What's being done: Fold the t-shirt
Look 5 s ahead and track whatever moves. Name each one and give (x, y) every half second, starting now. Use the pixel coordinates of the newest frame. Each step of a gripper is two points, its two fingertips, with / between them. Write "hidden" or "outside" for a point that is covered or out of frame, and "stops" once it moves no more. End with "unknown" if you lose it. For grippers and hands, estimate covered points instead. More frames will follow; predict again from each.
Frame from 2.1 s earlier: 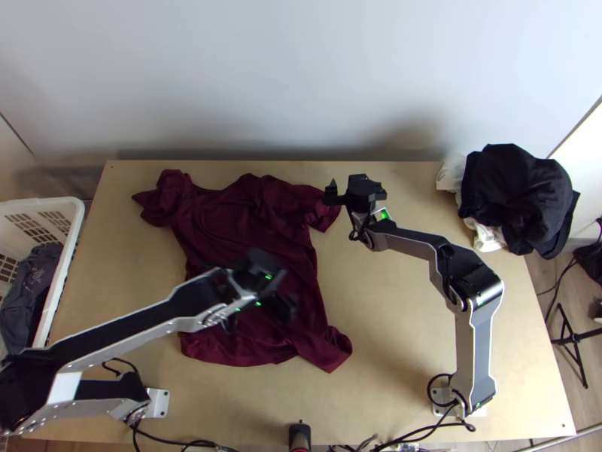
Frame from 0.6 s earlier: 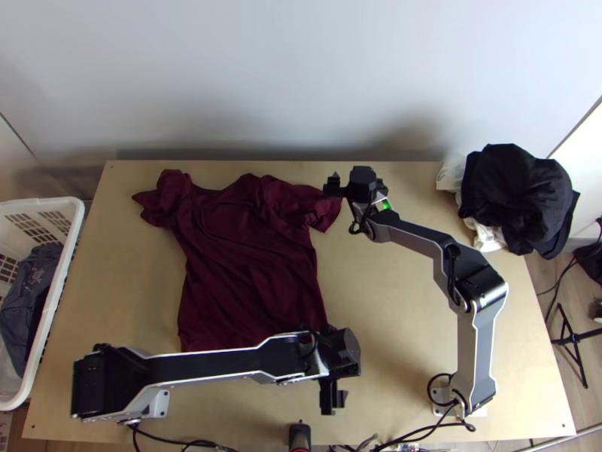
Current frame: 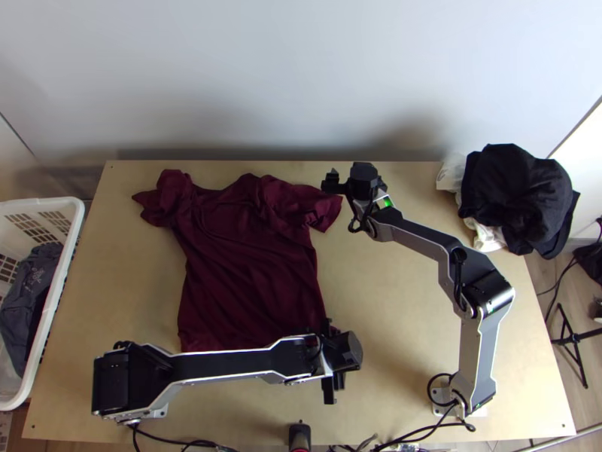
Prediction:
maroon t-shirt: (247, 262) (247, 262) (247, 262) (247, 262) (247, 261) (248, 257) (248, 252) (252, 242) (233, 238) (235, 237) (258, 237)
robot's left gripper: (342, 349)/(343, 372) (334, 360)/(334, 360) (335, 359)/(335, 359) (333, 357)/(333, 357) (331, 354)/(331, 354) (300, 340)/(300, 340) (253, 315)/(253, 315) (187, 254)/(187, 254) (116, 219)/(116, 219) (140, 219)/(140, 219) (198, 257)/(198, 257)
robot's right gripper: (331, 166)/(359, 167) (325, 177)/(353, 177) (331, 187)/(357, 188) (323, 193)/(346, 193) (332, 192)/(332, 192) (349, 175)/(349, 175) (386, 183)/(387, 183) (418, 185)/(418, 185) (443, 180)/(443, 179) (434, 161)/(435, 161) (432, 174)/(432, 174)

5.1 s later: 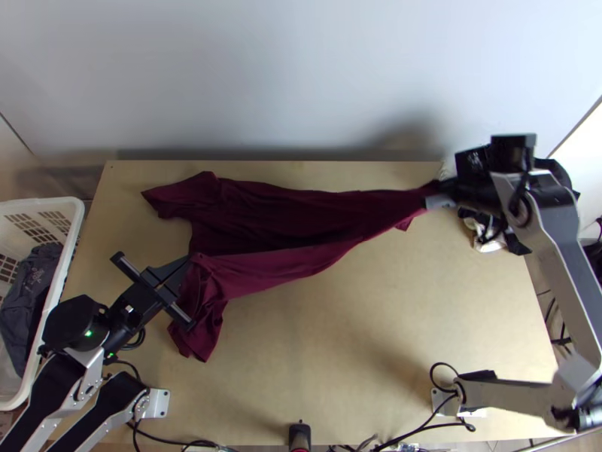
maroon t-shirt: (262, 237) (258, 247) (257, 254) (256, 255) (255, 256) (255, 257) (256, 258) (258, 256) (259, 255) (262, 253) (264, 249)
robot's left gripper: (199, 253)/(199, 253) (193, 233)/(193, 233) (189, 234)/(209, 246) (197, 271)/(216, 303) (211, 314)/(203, 345) (226, 336)/(214, 349) (237, 360)/(224, 365) (235, 346)/(219, 352) (240, 360)/(224, 364) (243, 341)/(231, 345) (250, 314)/(250, 314)
robot's right gripper: (434, 183)/(434, 182) (421, 230)/(422, 230) (415, 247)/(415, 247) (412, 231)/(413, 230) (401, 220)/(401, 220) (398, 223)/(398, 223) (401, 227)/(401, 226) (410, 228)/(411, 228) (412, 219)/(413, 219) (425, 227)/(426, 227) (425, 227)/(425, 227)

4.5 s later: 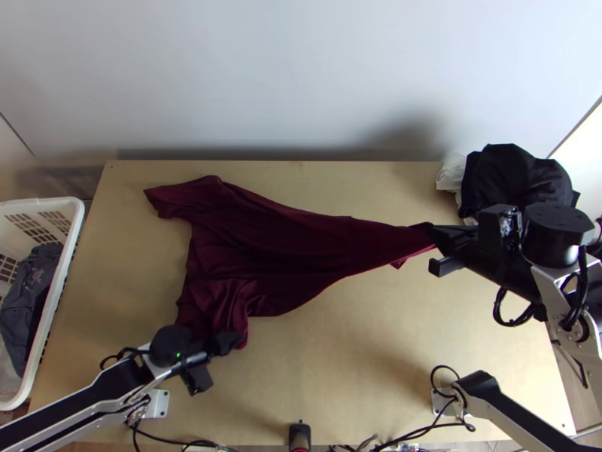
maroon t-shirt: (262, 253) (264, 249) (271, 226) (301, 177) (298, 189) (290, 211) (306, 258) (310, 239) (302, 238) (294, 238) (290, 226)
robot's left gripper: (243, 341)/(231, 345) (250, 314)/(250, 314) (189, 193)/(189, 193) (62, 116)/(62, 116) (11, 136)/(11, 136) outside outside outside (124, 132)/(124, 132) (157, 141)/(157, 141) (167, 123)/(167, 123)
robot's right gripper: (425, 227)/(426, 227) (425, 227)/(425, 227) (452, 159)/(453, 159) (587, 38)/(588, 38) outside outside outside outside (507, 76)/(507, 76) (433, 106)/(433, 106) (420, 90)/(420, 90)

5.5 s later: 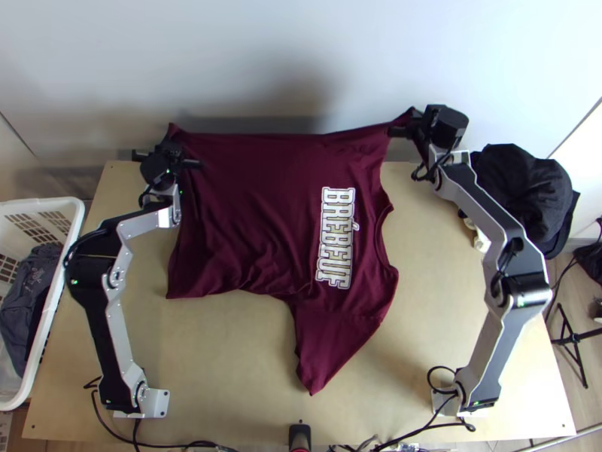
maroon t-shirt: (288, 228) (291, 249) (293, 257) stops
robot's left gripper: (170, 133)/(170, 133) (168, 174)/(168, 174) (176, 201)/(177, 201) (148, 207)/(178, 220) (137, 249)/(169, 263) (146, 273)/(174, 289) (151, 269)/(179, 283) (146, 263)/(175, 276) (169, 267)/(170, 267) (174, 284)/(174, 284) (164, 284)/(181, 291)
robot's right gripper: (413, 107)/(414, 107) (403, 153)/(403, 153) (387, 216)/(387, 215) (368, 235)/(398, 220) (373, 265)/(405, 256) (367, 312)/(396, 305) (354, 355)/(380, 344) (330, 370)/(355, 355) (332, 346)/(335, 344) (332, 338)/(332, 338) (331, 337)/(332, 337)

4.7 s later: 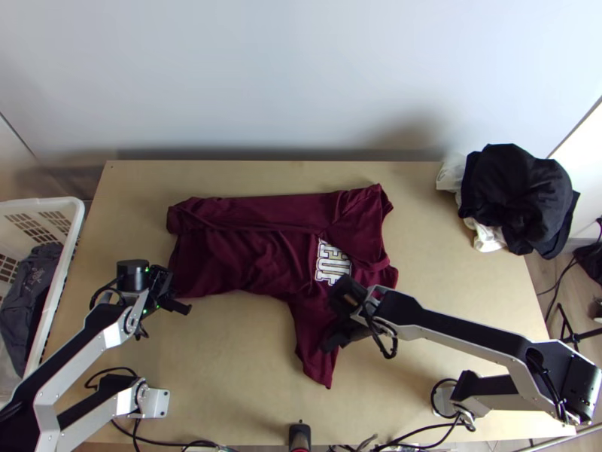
maroon t-shirt: (293, 258) (293, 258) (293, 258) (293, 258) (294, 254) (294, 245) (293, 234) (293, 227) stops
robot's left gripper: (174, 287)/(174, 287) (165, 285)/(184, 293) (166, 282)/(190, 291) (184, 297)/(201, 306) (195, 283)/(195, 283) (172, 252)/(172, 252) (174, 218)/(174, 218) (171, 204)/(171, 204) (165, 209)/(165, 209) (158, 224)/(184, 217) (136, 228)/(166, 221)
robot's right gripper: (331, 337)/(331, 337) (331, 337)/(331, 337) (330, 336)/(330, 336) (329, 335)/(329, 335) (328, 334)/(328, 334) (332, 278)/(332, 278) (347, 221)/(347, 221) (365, 197)/(365, 197) (376, 196)/(376, 196) (355, 211)/(381, 214) (365, 215)/(397, 217)

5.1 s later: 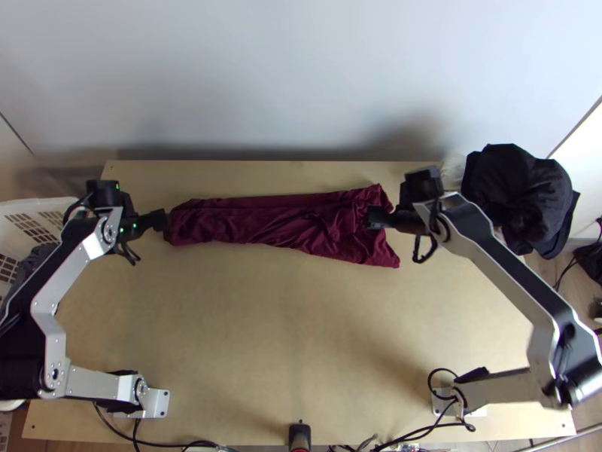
maroon t-shirt: (294, 223) (294, 223) (295, 223) (284, 227) (265, 234) (248, 240) (256, 239) (262, 237) (272, 236) (281, 234) (288, 233)
robot's left gripper: (136, 230)/(165, 222) (149, 232)/(176, 223) (168, 225)/(193, 218) (192, 230)/(208, 227) (160, 237)/(162, 237) (124, 264)/(127, 263) (148, 252)/(151, 252) (174, 242)/(177, 242) (208, 232)/(211, 233) (246, 222)/(249, 222) (286, 216)/(289, 216)
robot's right gripper: (365, 215)/(399, 217) (367, 219)/(401, 220) (371, 220)/(406, 221) (377, 216)/(413, 217) (380, 208)/(416, 210) (375, 202)/(411, 203) (377, 208)/(413, 209) (380, 211)/(416, 212) (385, 220)/(421, 222) (390, 229)/(425, 232) (394, 239)/(429, 242)

